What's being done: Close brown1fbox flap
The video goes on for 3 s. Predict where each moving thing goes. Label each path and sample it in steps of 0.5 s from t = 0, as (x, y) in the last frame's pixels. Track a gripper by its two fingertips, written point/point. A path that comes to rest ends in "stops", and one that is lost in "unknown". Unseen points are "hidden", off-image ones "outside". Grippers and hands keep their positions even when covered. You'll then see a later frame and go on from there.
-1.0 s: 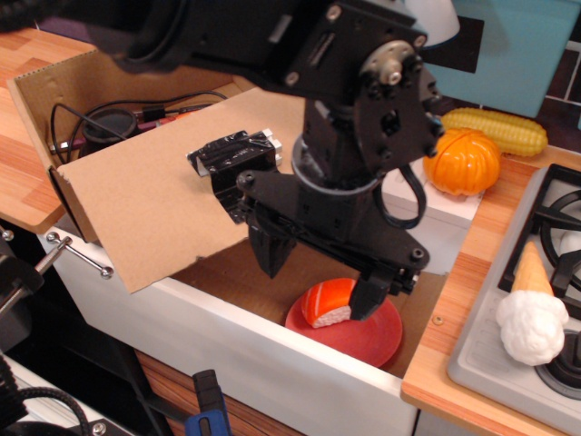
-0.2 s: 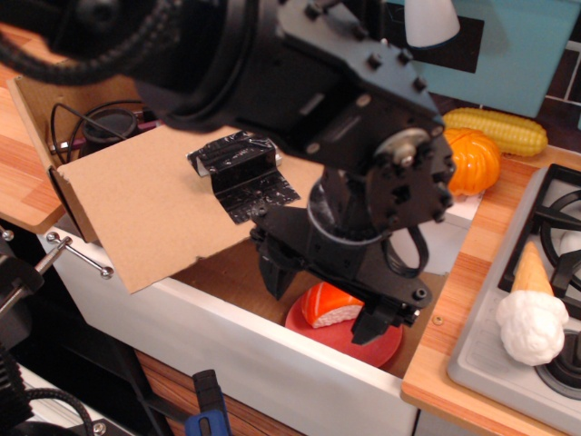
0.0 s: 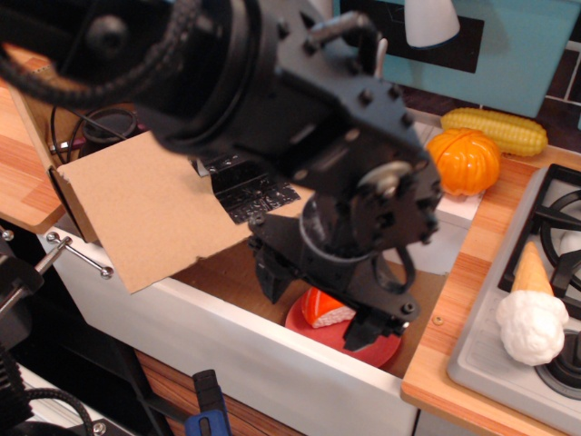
brown cardboard box flap: (215, 174) (215, 174) (214, 169) (204, 135) (185, 102) (167, 77) (147, 62)
black robot gripper: (273, 302)/(350, 350) (247, 301)/(315, 350) (234, 288)/(292, 342) (223, 215)/(279, 276) (205, 120)/(259, 195) (122, 53)/(161, 122) (54, 9)/(82, 68)

